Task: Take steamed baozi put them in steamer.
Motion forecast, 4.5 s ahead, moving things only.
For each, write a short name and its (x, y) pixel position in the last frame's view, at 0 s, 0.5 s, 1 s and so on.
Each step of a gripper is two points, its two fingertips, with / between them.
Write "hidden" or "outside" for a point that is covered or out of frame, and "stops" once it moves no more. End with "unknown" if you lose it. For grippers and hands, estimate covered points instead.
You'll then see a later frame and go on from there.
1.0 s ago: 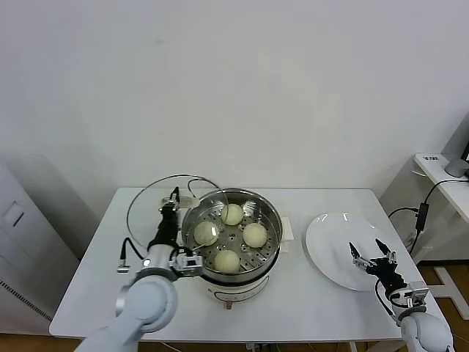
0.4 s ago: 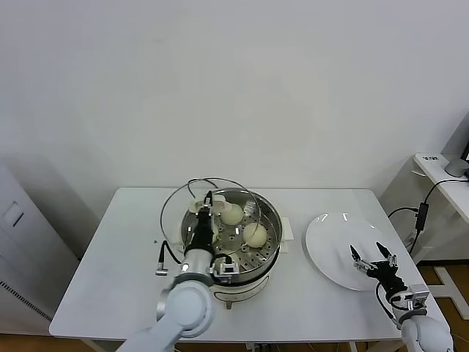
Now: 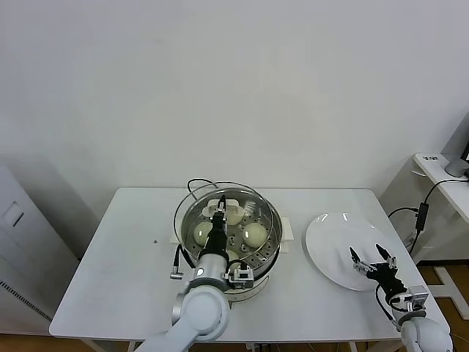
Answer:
glass lid with white handle: (224, 222) (226, 225) (229, 228) stops
robot's left gripper: (221, 196)/(221, 197) (227, 201)/(227, 203) (229, 203)/(229, 205) (228, 206)/(228, 208) (222, 206)/(223, 213) (207, 208)/(225, 232) (146, 178)/(177, 187) (111, 204)/(138, 202) (109, 229)/(137, 228) (108, 236)/(137, 236)
robot's right gripper: (379, 246)/(354, 248) (379, 248)/(354, 250) (381, 249)/(356, 251) (381, 251)/(356, 252) (381, 251)/(356, 252) (379, 245)/(354, 247) (375, 232)/(350, 233) (378, 229)/(352, 230) (375, 228)/(349, 229) (373, 232)/(347, 233)

